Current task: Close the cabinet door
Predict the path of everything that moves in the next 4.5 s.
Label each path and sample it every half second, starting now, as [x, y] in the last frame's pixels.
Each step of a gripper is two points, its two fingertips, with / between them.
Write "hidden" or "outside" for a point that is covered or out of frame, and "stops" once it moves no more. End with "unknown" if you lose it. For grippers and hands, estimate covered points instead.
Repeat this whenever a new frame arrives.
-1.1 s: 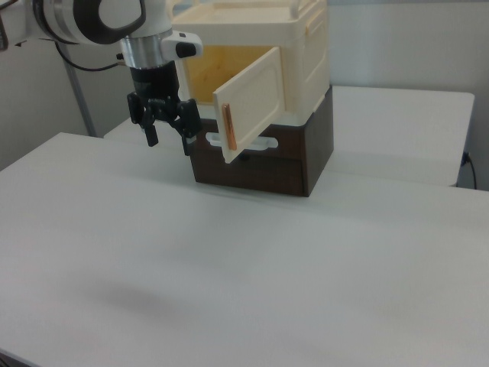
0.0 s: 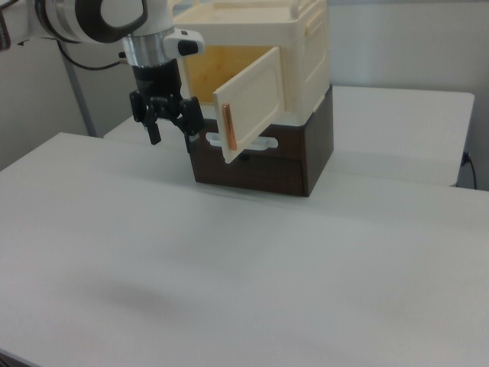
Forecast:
cream cabinet door with copper handle: [249, 102] [249, 102] [249, 102] [249, 102] [235, 96] [231, 90] [231, 83] [232, 79] stops
gripper: [192, 151]/[159, 144] [185, 156]/[172, 154] [212, 149]/[206, 150] [263, 128]/[258, 131] [229, 117]/[228, 118] [193, 99]/[193, 99] [188, 82]/[187, 82] [193, 77]/[193, 77] [199, 66]/[199, 66] [198, 88]/[197, 88]

